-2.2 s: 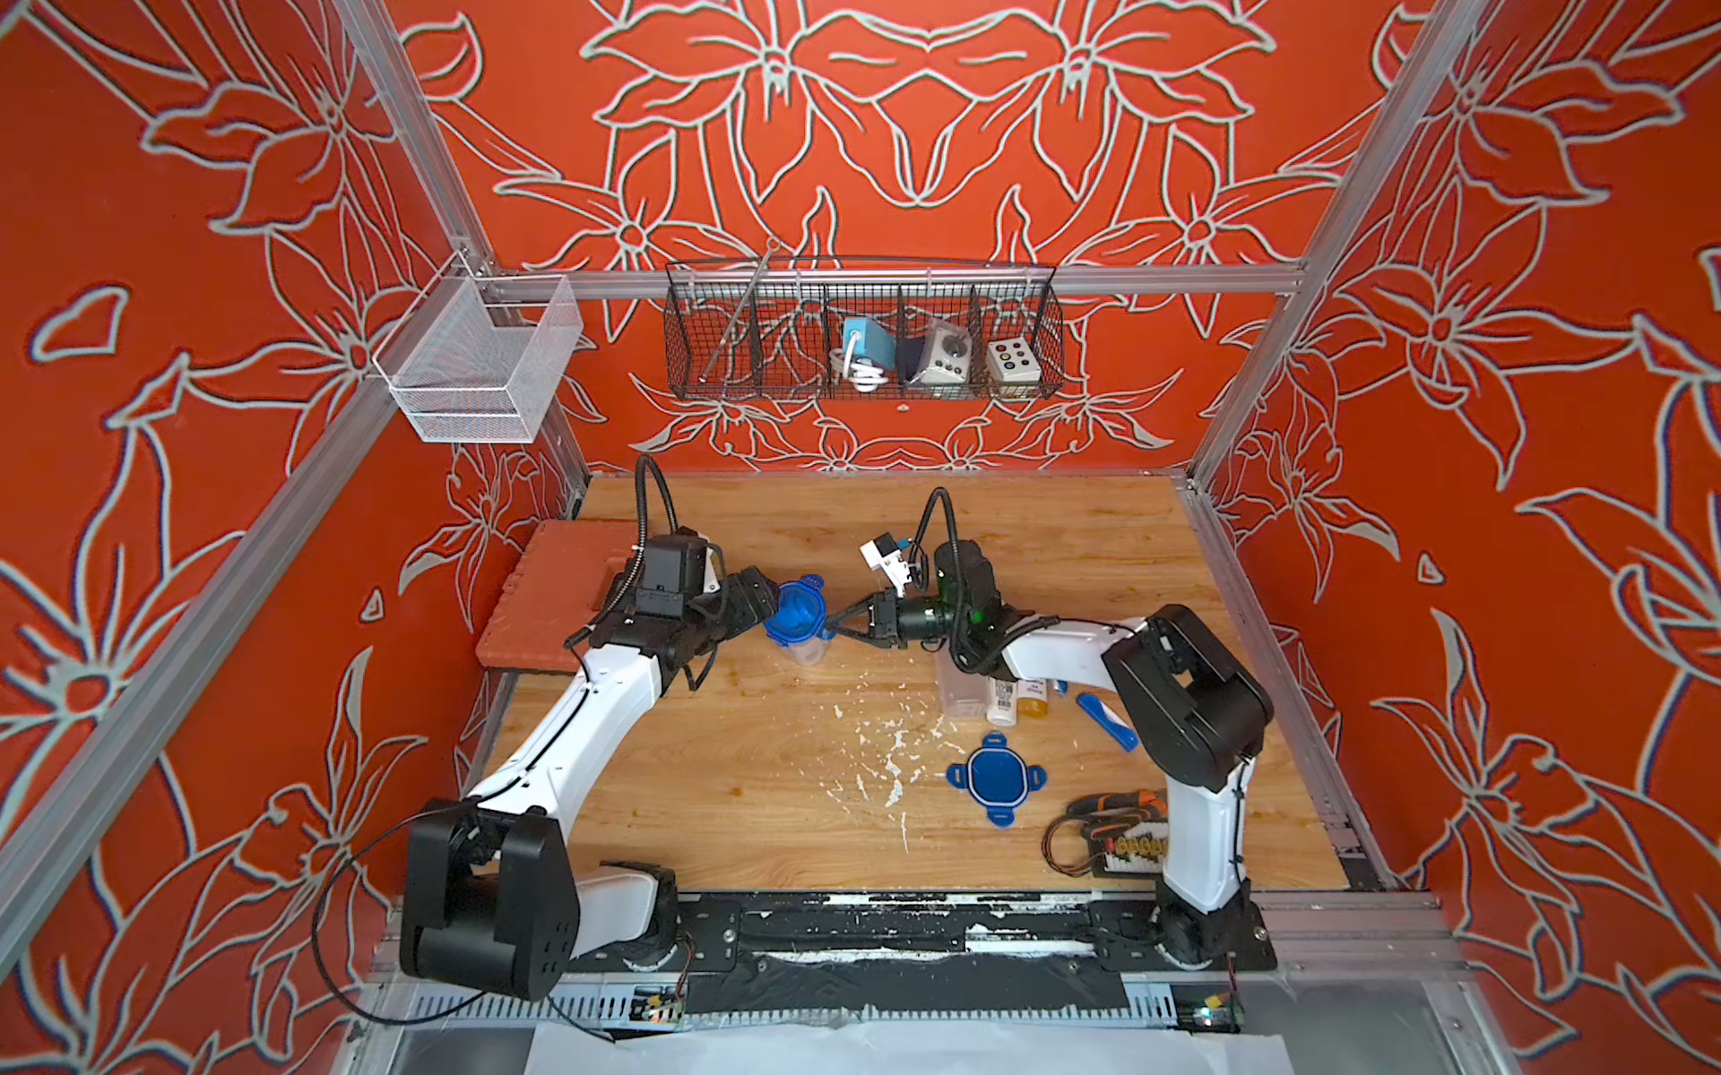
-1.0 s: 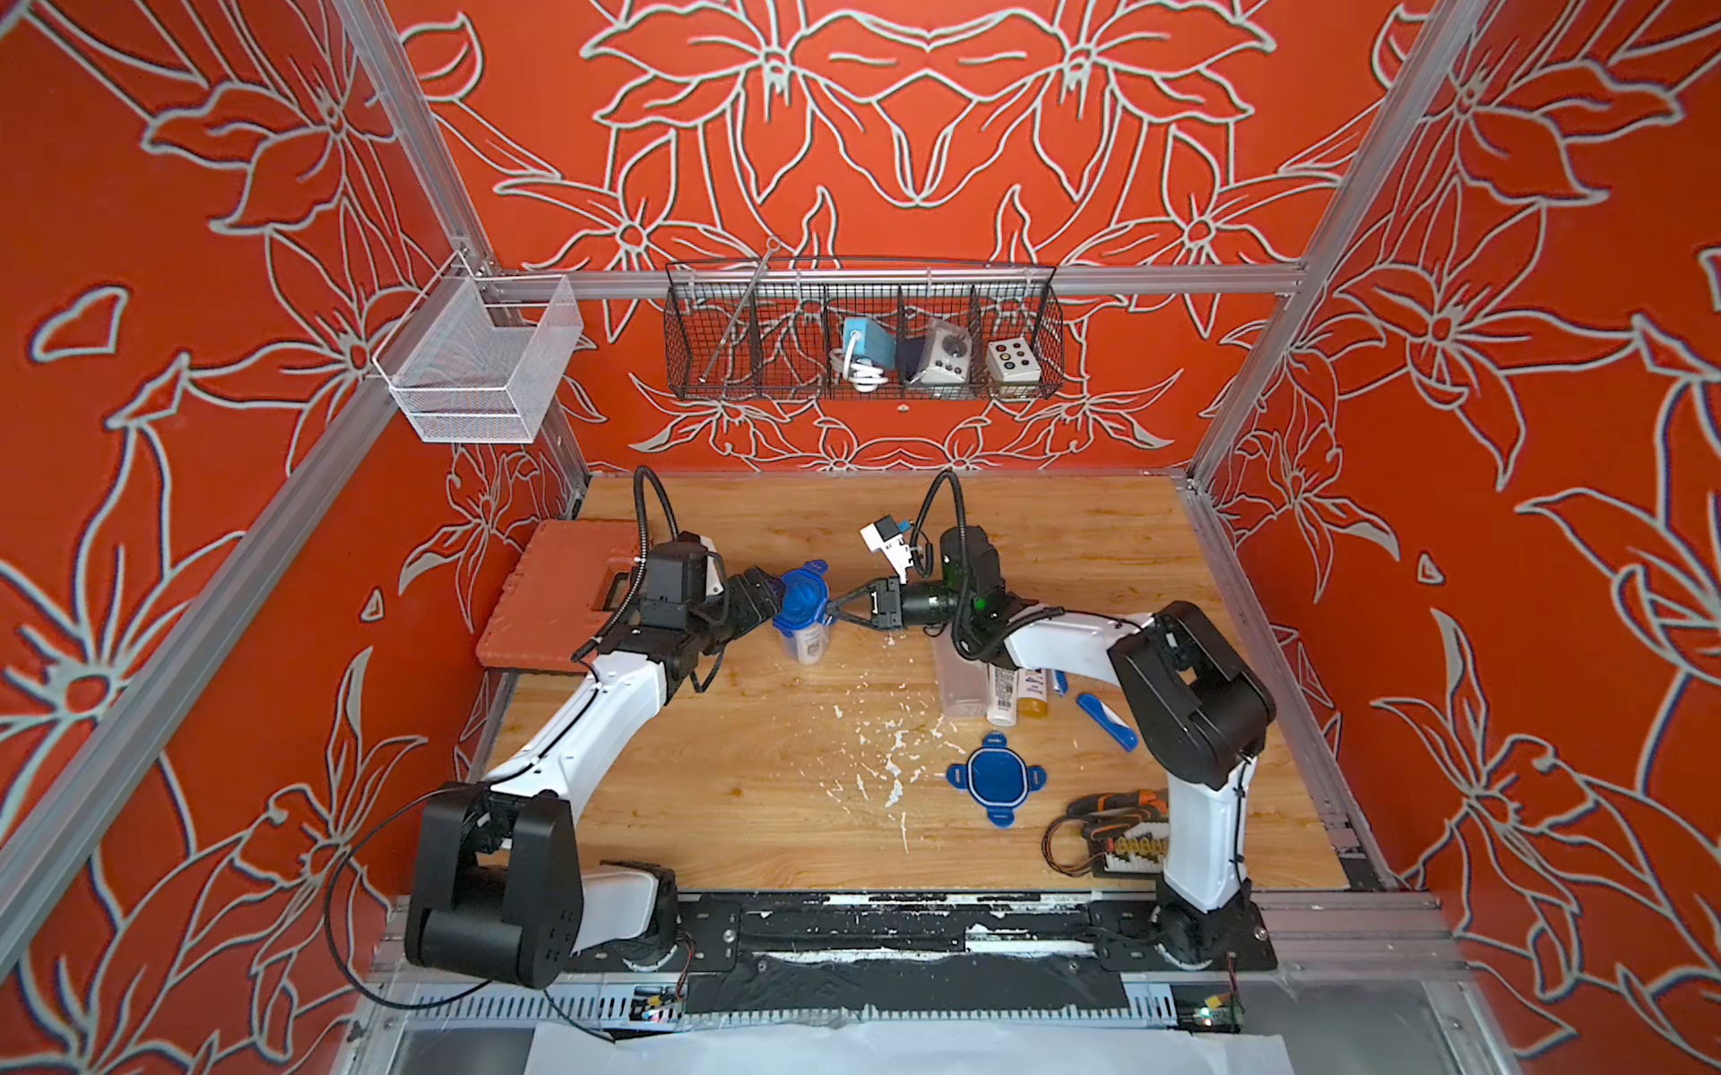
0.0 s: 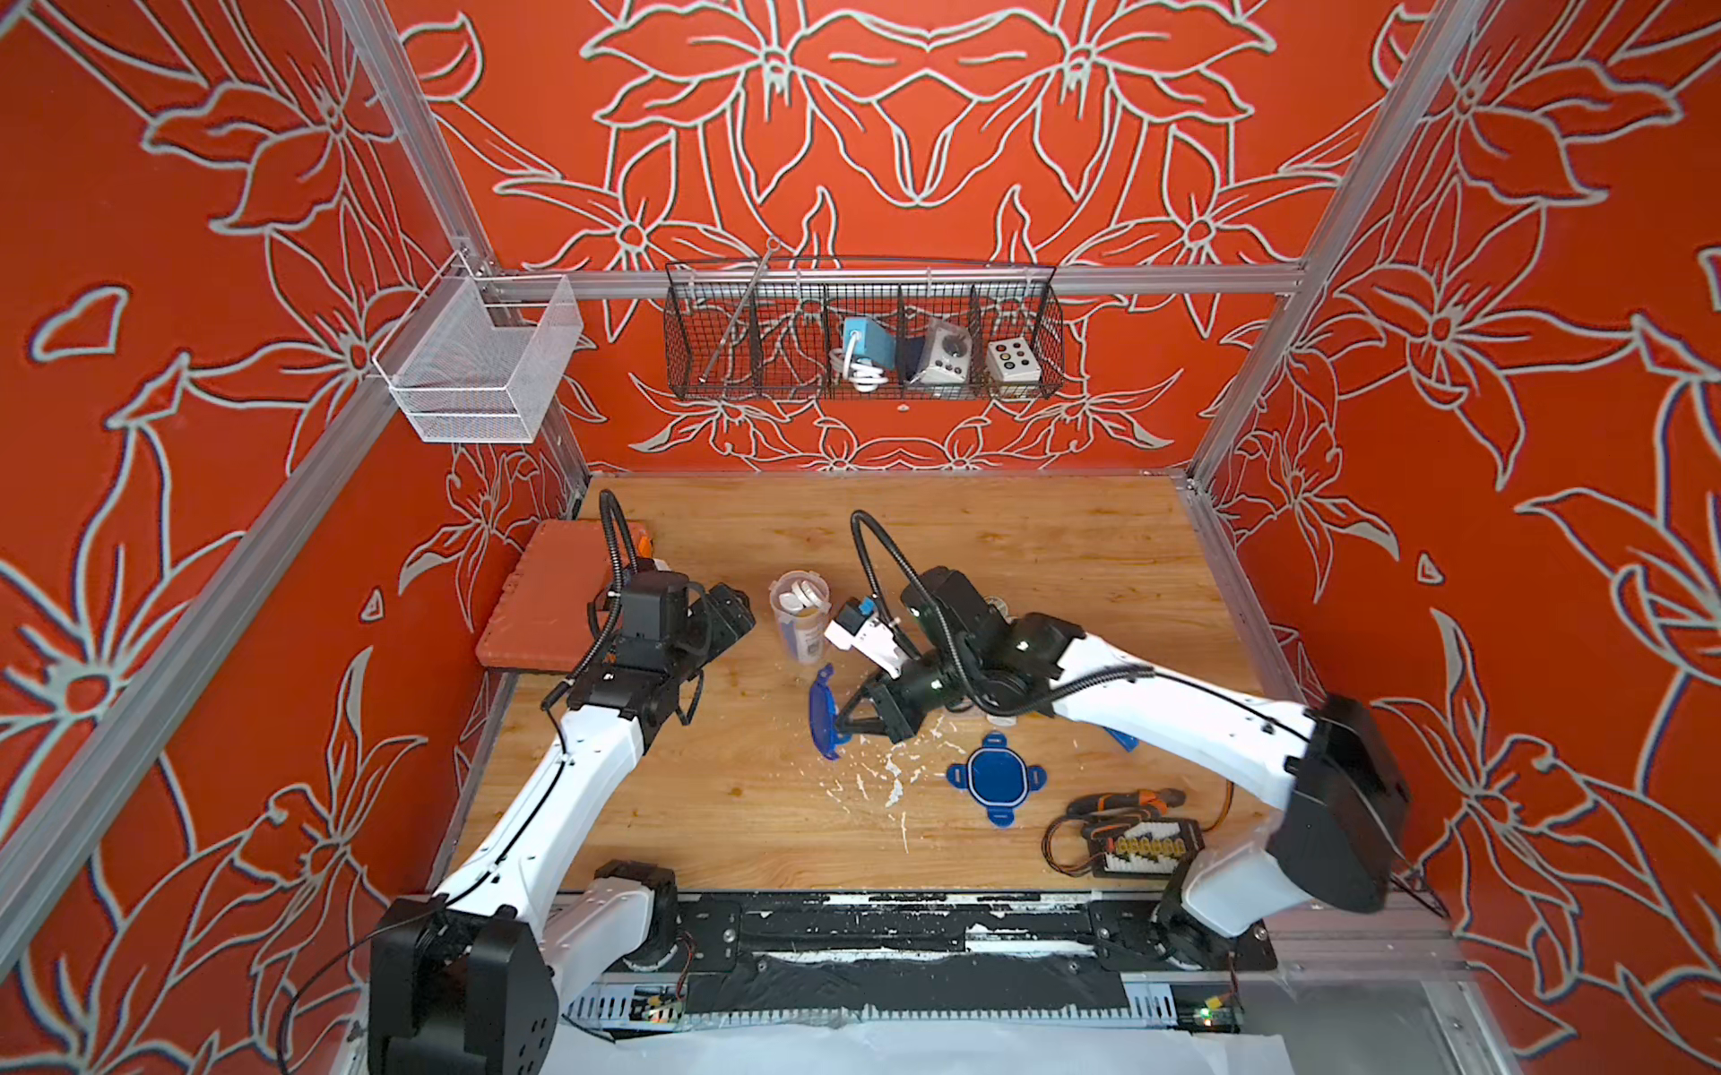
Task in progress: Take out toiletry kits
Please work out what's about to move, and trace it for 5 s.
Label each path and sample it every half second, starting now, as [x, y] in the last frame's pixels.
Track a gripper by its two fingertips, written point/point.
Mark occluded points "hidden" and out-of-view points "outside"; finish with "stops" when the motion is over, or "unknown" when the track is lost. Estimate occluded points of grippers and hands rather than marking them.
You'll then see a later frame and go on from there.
blue clip lid: [823, 715] hidden hidden hidden [887, 787] stops
clear plastic container: [801, 615] [801, 615] [801, 615] [801, 615] [801, 615] [799, 615] [803, 609] [821, 642] [802, 702] [795, 734] [793, 758]
left gripper: [753, 626]/[740, 591] [741, 630]/[728, 601] [737, 633]/[723, 606] [748, 611]/[733, 586] [766, 573]/[750, 551] [773, 610]/[766, 578] [777, 633]/[778, 598] [777, 620]/[767, 591] [754, 607]/[744, 578] [745, 632]/[736, 604] [742, 666]/[731, 640]
right gripper: [834, 715]/[836, 731] [837, 778]/[850, 792] [834, 808]/[854, 822] [829, 760]/[850, 781] [826, 675]/[847, 707] [794, 654]/[818, 691] [788, 629]/[814, 664] [801, 651]/[836, 682] [780, 714]/[825, 748] [768, 741]/[811, 769] [761, 758]/[799, 777]

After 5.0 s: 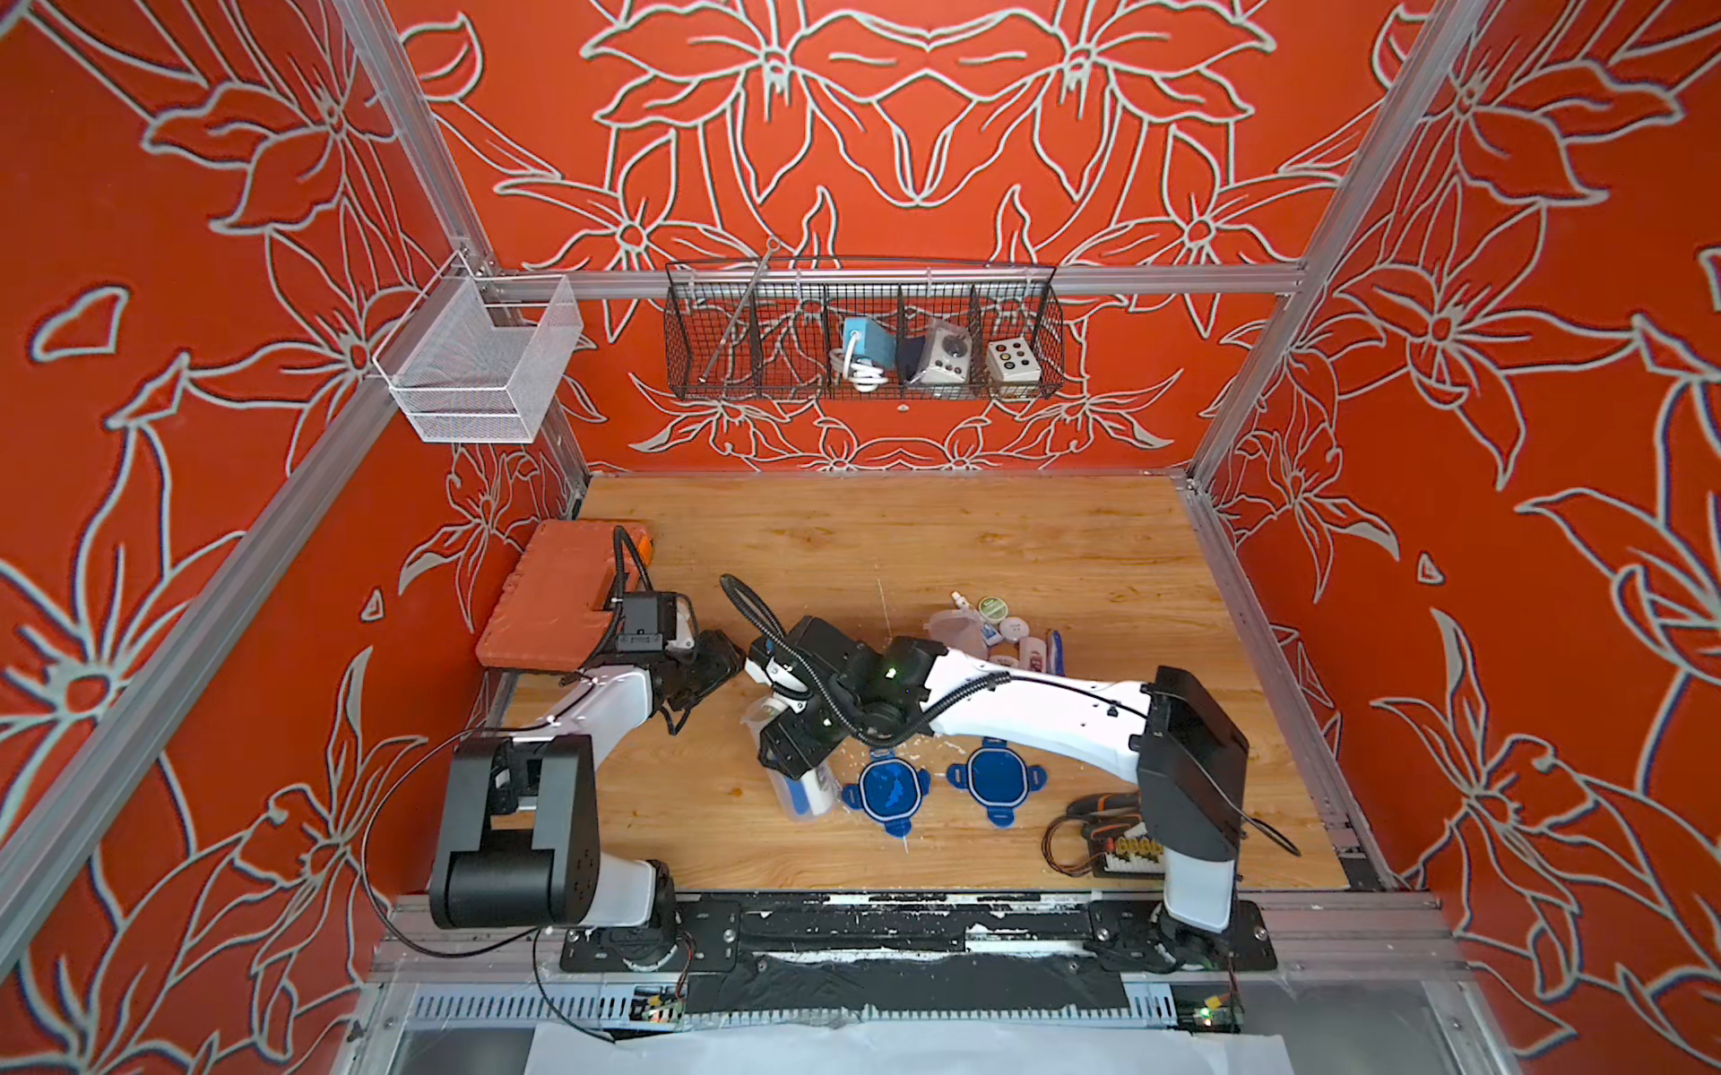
slim blue folding toothbrush: [793, 785] [783, 777] [772, 763] [777, 763] [773, 756] [769, 750] stops
right gripper: [761, 758]/[799, 777] [753, 744]/[788, 750] [742, 731]/[783, 720] [758, 750]/[799, 736] [764, 769]/[802, 783] [769, 785]/[804, 820] [768, 782]/[803, 818] [766, 771]/[798, 811] stops

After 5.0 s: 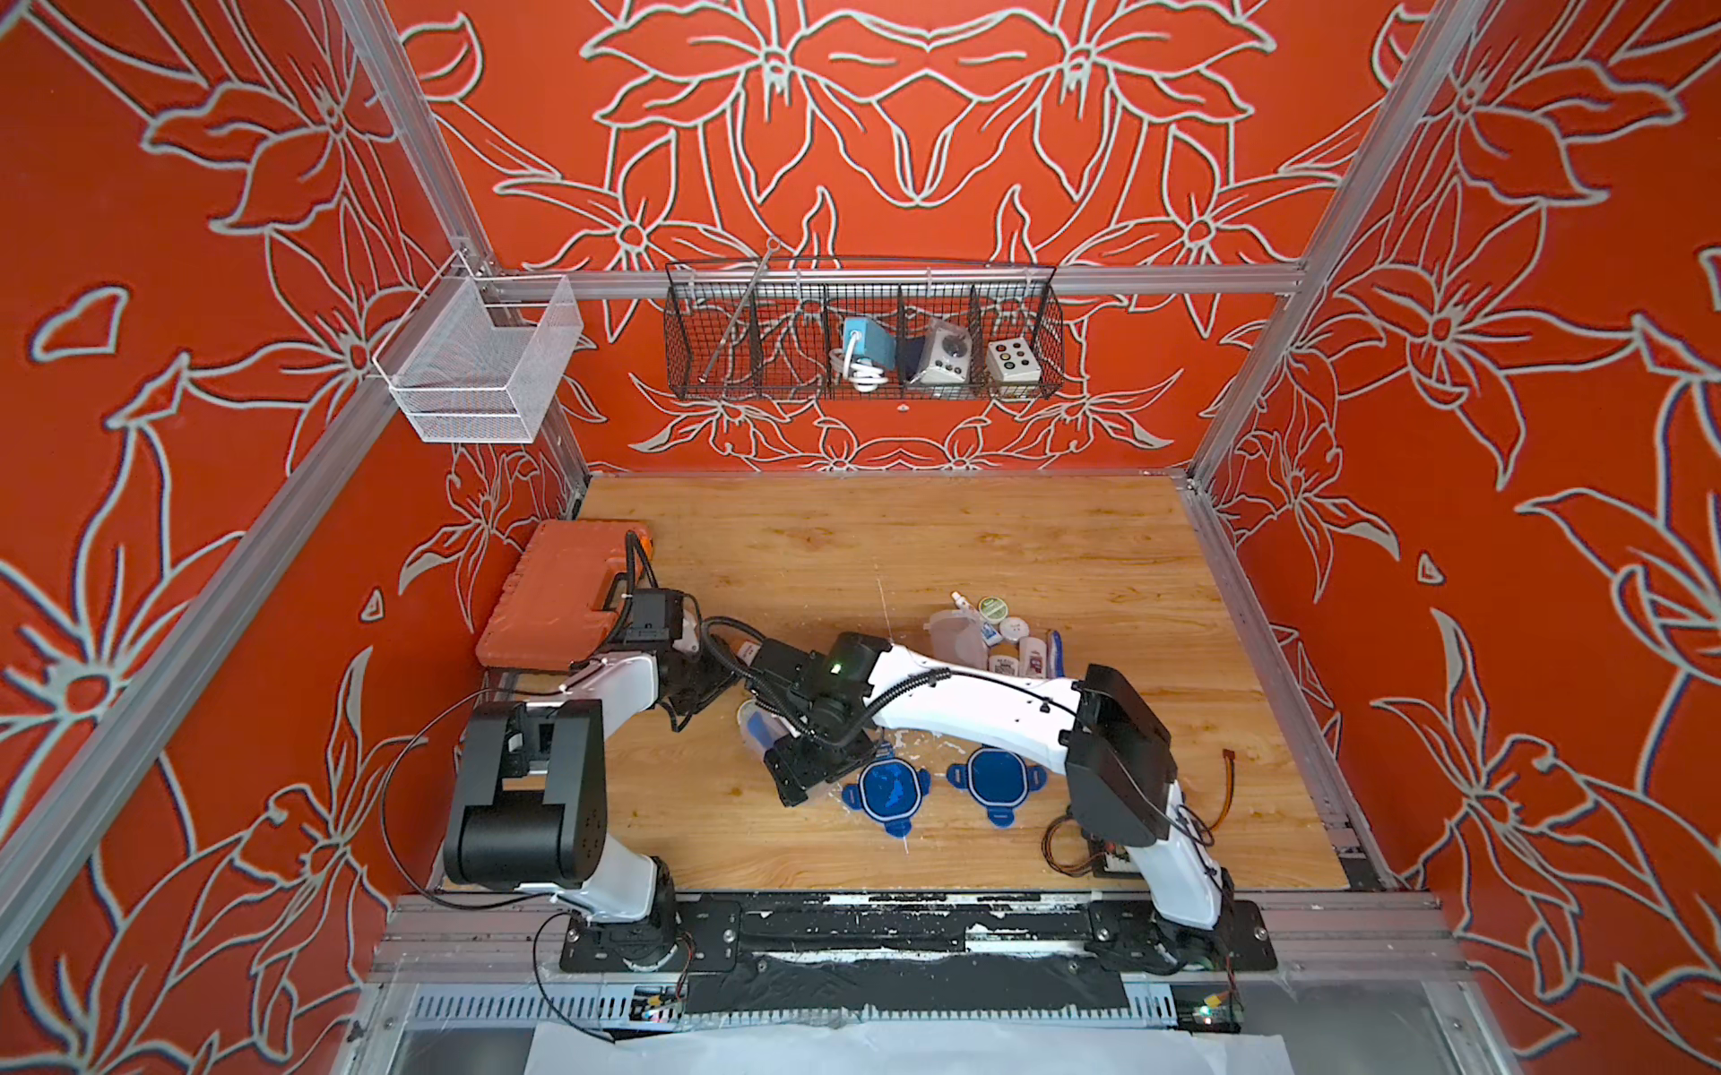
clear plastic container: [780, 739] [780, 739] [780, 737] [784, 728] [799, 712] [855, 677] [855, 699] [855, 694] [839, 688] stops
slim blue folding toothbrush: [766, 736] [766, 736] [746, 736] [726, 744] stops
right gripper: [766, 761]/[791, 806] [764, 758]/[788, 804] [768, 758]/[790, 804] [773, 756]/[795, 804] [788, 742]/[809, 793] [823, 685]/[839, 728] [817, 701]/[839, 742] [825, 689]/[842, 732] [811, 677]/[816, 720] stops

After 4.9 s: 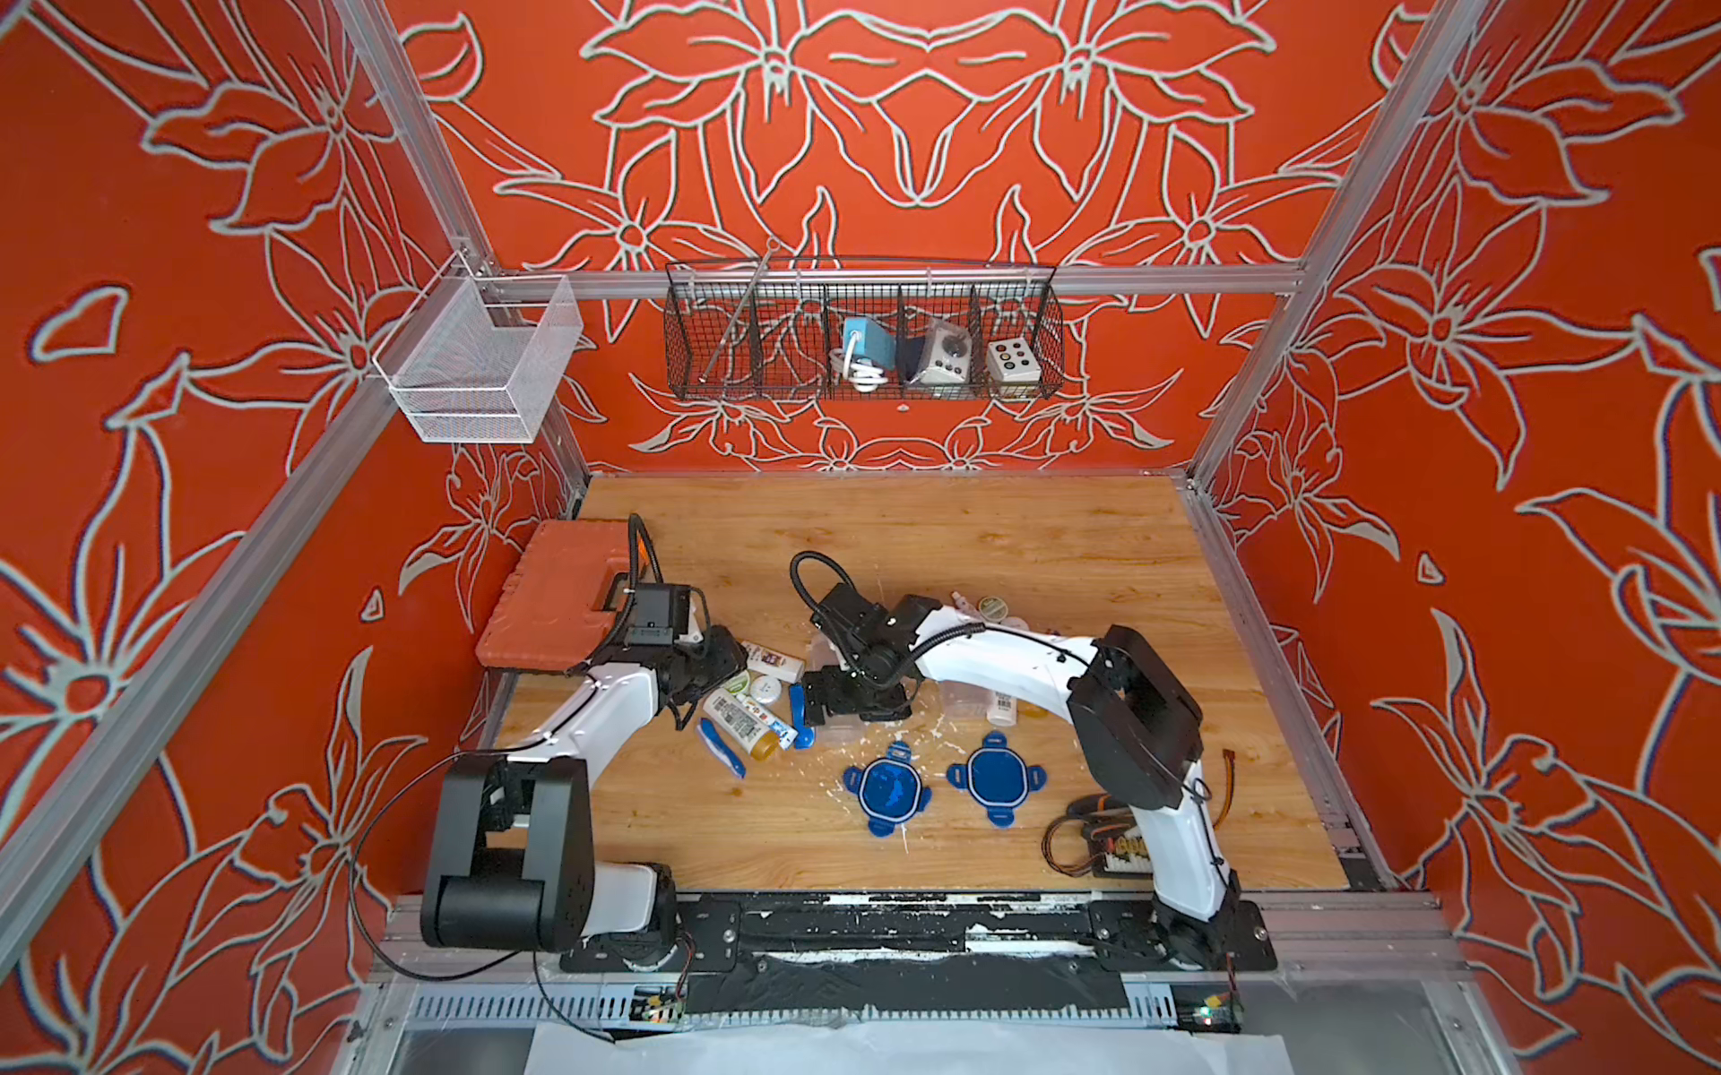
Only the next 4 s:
left gripper: [748, 661]/[729, 632] [748, 661]/[729, 632] [748, 637]/[740, 605] [737, 632]/[726, 580] [730, 662]/[717, 607] [729, 641]/[715, 584] [724, 653]/[708, 599] [732, 672]/[721, 617] [741, 691]/[737, 635]
right gripper: [804, 677]/[809, 723] [812, 675]/[817, 723] [938, 658]/[963, 709] [1097, 661]/[1092, 726] [1130, 628]/[1127, 673] [1112, 637]/[1109, 680] [1096, 628]/[1094, 673] stops

